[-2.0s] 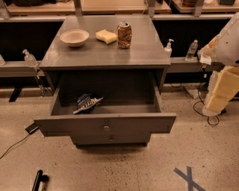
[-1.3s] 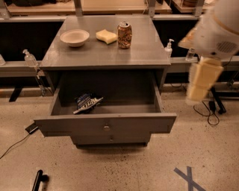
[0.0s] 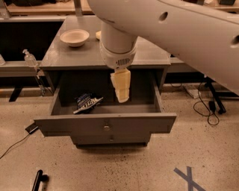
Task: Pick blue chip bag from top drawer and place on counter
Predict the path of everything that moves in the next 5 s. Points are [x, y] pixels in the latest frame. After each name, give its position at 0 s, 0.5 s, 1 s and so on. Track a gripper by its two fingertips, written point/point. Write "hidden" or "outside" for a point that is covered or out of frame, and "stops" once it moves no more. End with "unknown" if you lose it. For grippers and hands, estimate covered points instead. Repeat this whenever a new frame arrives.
robot gripper with yellow fingers: [106, 48]/[123, 101] [105, 54]/[127, 98] [99, 55]/[123, 97] [97, 58]/[122, 95] [93, 63]/[122, 97] [90, 67]/[120, 98] [90, 67]/[119, 98] [90, 67]/[121, 98] [90, 67]/[121, 98] [90, 67]/[120, 98] [90, 67]/[117, 97]

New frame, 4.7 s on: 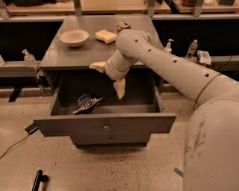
robot gripper with yellow fingers: [90, 67]/[120, 98] [90, 67]/[115, 96] [87, 69]/[114, 97] [83, 73]/[114, 100] [78, 76]/[114, 103] [59, 87]/[103, 108] [60, 88]/[103, 108] [65, 90]/[106, 109] [69, 96]/[106, 111] [74, 100]/[103, 111] [80, 101]/[98, 108]

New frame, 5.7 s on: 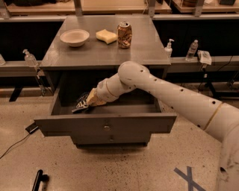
blue chip bag: [85, 103] [80, 96] [75, 86] [77, 73] [80, 62] [90, 53] [95, 46] stops
robot gripper with yellow fingers: [87, 103]/[90, 104] [82, 93]/[85, 96] [78, 81]/[81, 84] [80, 65]/[83, 69] [83, 52]/[86, 56] [92, 43]/[94, 47] [96, 37]/[99, 41] [99, 37]/[101, 42] stops

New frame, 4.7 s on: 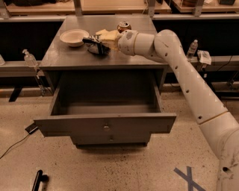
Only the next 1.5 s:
blue chip bag: [97, 45] [96, 46] [96, 50] [96, 50]
robot gripper with yellow fingers: [99, 38]/[101, 43] [97, 34]/[102, 46] [91, 22]/[106, 56] [93, 20]/[109, 53]

